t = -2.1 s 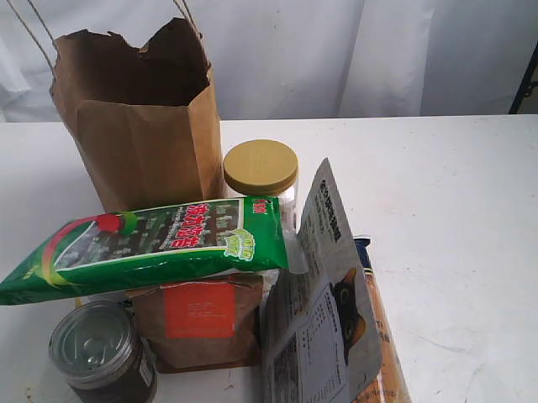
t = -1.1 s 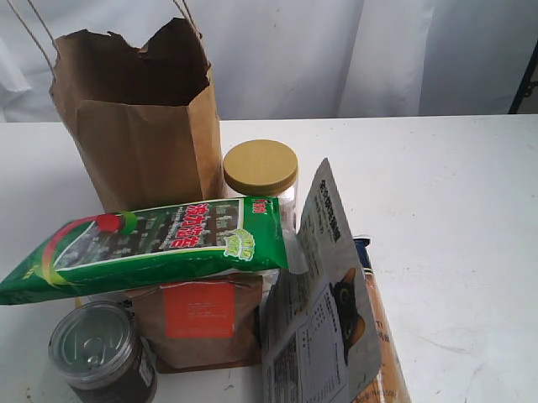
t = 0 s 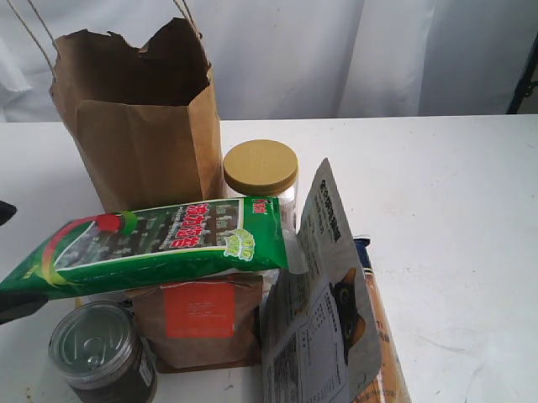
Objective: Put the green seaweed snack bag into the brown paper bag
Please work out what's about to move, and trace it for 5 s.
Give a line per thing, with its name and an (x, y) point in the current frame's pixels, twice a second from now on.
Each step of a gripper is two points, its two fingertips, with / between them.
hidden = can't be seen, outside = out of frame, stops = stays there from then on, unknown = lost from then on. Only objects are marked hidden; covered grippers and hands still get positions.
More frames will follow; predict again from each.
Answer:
green seaweed snack bag: (156, 246) (156, 246) (156, 246) (147, 245) (136, 245) (86, 143) (35, 22) (36, 10) (42, 16) (58, 23) (80, 32)
black robot gripper: (16, 209)/(47, 300) (64, 225)/(87, 300) (91, 238)/(108, 300) (82, 243)/(97, 288) (66, 247)/(79, 272) outside outside outside outside outside outside

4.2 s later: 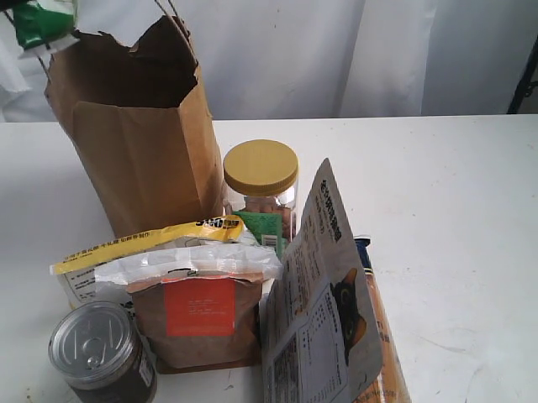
green seaweed snack bag: (45, 18) (67, 27) (89, 35) (105, 55) (110, 91) (114, 120) stops
black robot gripper: outside outside outside (118, 17)/(129, 31) (118, 23)/(133, 36) (118, 27)/(136, 40) outside outside outside outside outside

